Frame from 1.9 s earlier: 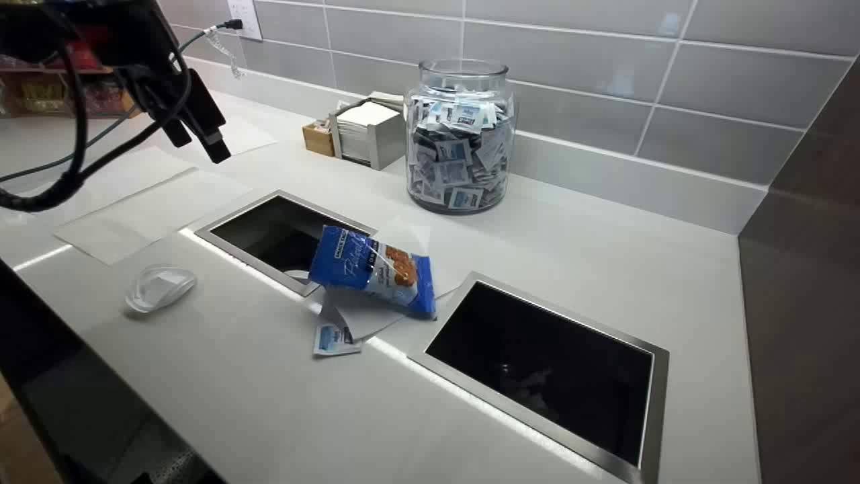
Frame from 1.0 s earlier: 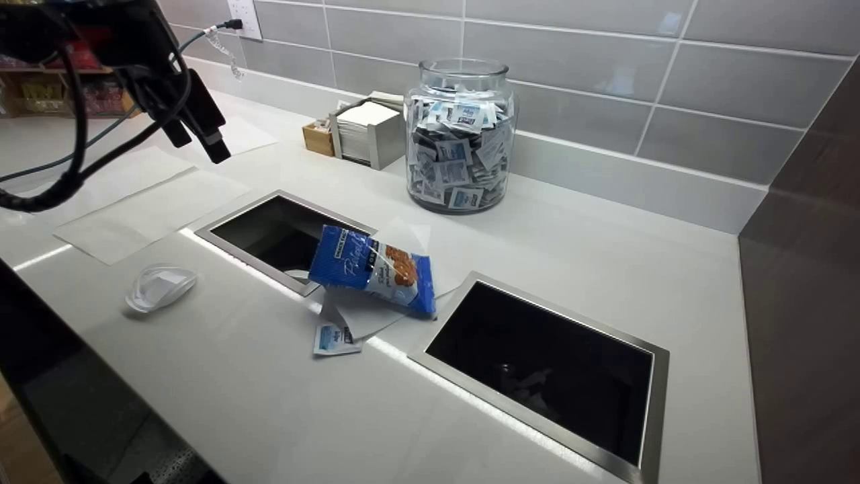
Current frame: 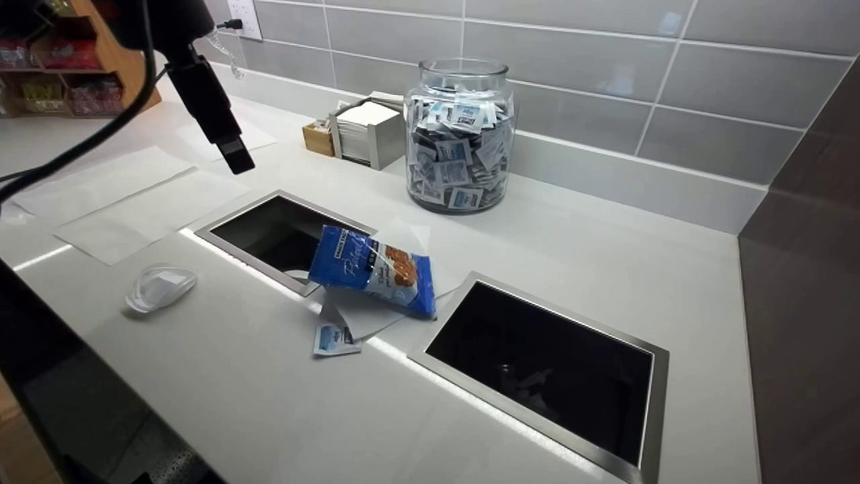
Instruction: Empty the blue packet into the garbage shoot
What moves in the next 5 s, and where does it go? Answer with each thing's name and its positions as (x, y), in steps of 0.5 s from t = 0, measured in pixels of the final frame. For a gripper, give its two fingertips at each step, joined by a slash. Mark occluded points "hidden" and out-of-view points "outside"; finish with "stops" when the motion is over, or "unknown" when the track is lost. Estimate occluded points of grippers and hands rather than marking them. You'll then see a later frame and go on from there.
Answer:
blue snack packet: (372, 270) (372, 270) (372, 270) (372, 270) (372, 270) (372, 270) (373, 270) (376, 269) (377, 265) (377, 246) (369, 230)
gripper: (245, 170)/(229, 141) (251, 170)/(236, 140) (299, 216)/(302, 168) (351, 231)/(360, 186) (374, 239)/(381, 201) (375, 254)/(380, 219) (379, 279)/(384, 242) (386, 281)/(389, 259) (390, 271)/(390, 269) (391, 257)/(391, 256) (381, 222)/(381, 221)

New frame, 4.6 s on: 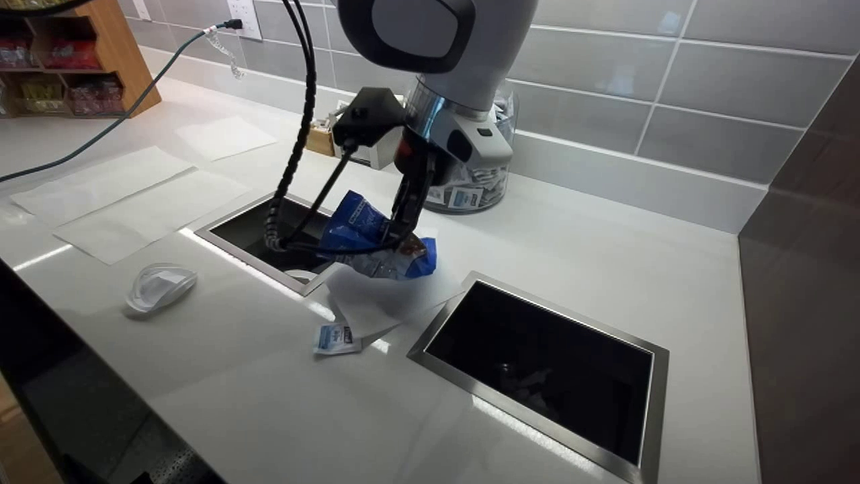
blue snack packet: (376, 242) (367, 227) (358, 214) (344, 208) (315, 203) (299, 204) (285, 193) (271, 182) (281, 167) (275, 148) (266, 130)
gripper: (390, 249)/(390, 248) (379, 219)/(379, 218) (374, 215)/(375, 214) (359, 205)/(359, 205) (321, 198)/(322, 198) (309, 199)/(310, 199) (300, 189)/(301, 189) (271, 179)/(272, 179) (285, 162)/(287, 162) (272, 142)/(273, 142) (269, 125)/(271, 125)

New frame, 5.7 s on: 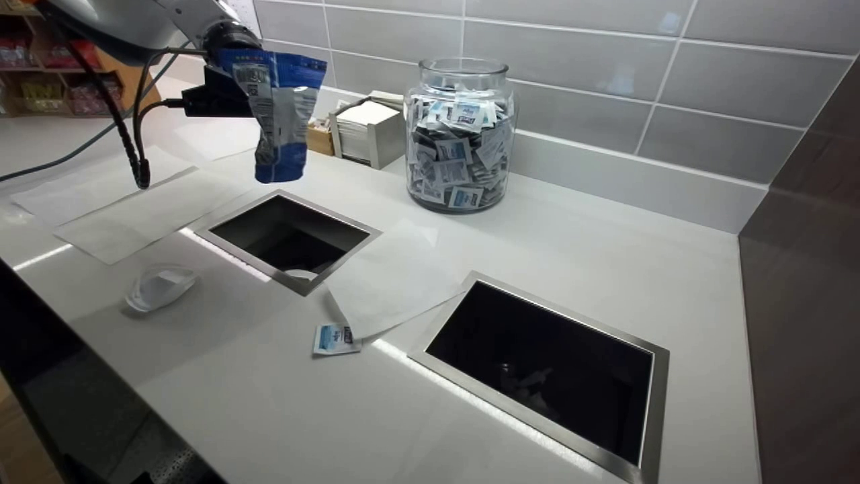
blue snack packet: (279, 112) (271, 104) (265, 98) (259, 92) (255, 85) (269, 76) (288, 69) (291, 67) (292, 74) (303, 81) (290, 72)
gripper: (280, 107)/(281, 107) (272, 97)/(273, 97) (274, 97)/(277, 98) (277, 90)/(278, 90) (249, 62)/(250, 62) (271, 55)/(271, 55) (288, 39)/(289, 39) (282, 42)/(282, 43) (295, 55)/(296, 55) (307, 61)/(307, 62) (293, 60)/(294, 61)

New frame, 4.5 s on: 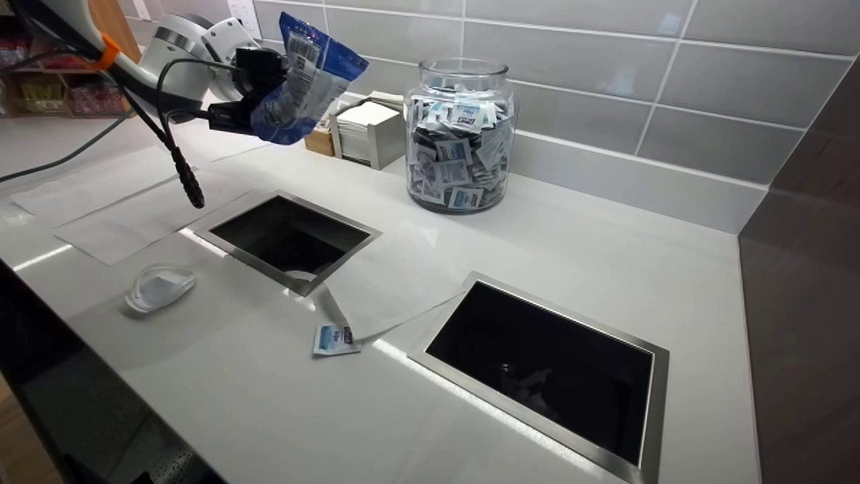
blue snack packet: (304, 82) (291, 73) (283, 64) (288, 64) (293, 63) (302, 62) (305, 59) (305, 53) (303, 48) (300, 49) (303, 70)
gripper: (307, 61)/(308, 61) (294, 61)/(295, 62) (280, 37)/(281, 37) (280, 32)/(281, 32) (289, 38)/(289, 38) (295, 34)/(296, 34) (299, 33)/(300, 33) (300, 26)/(300, 26) (292, 20)/(293, 20) (294, 19)/(295, 19) (304, 51)/(304, 51)

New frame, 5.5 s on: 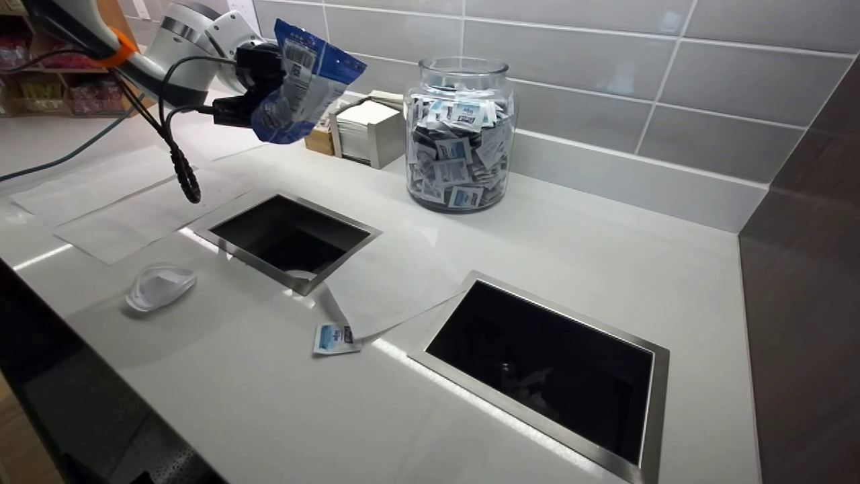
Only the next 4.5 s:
blue snack packet: (304, 85) (315, 112) (323, 132) (326, 143) (328, 152) (335, 163) (349, 178) stops
gripper: (306, 65)/(306, 65) (320, 88)/(320, 88) (345, 112)/(346, 112) (345, 133)/(345, 133) (354, 150)/(354, 150) (356, 159)/(356, 159) (353, 167)/(364, 160) (340, 150)/(354, 139) (314, 145)/(321, 138) (295, 149)/(300, 142)

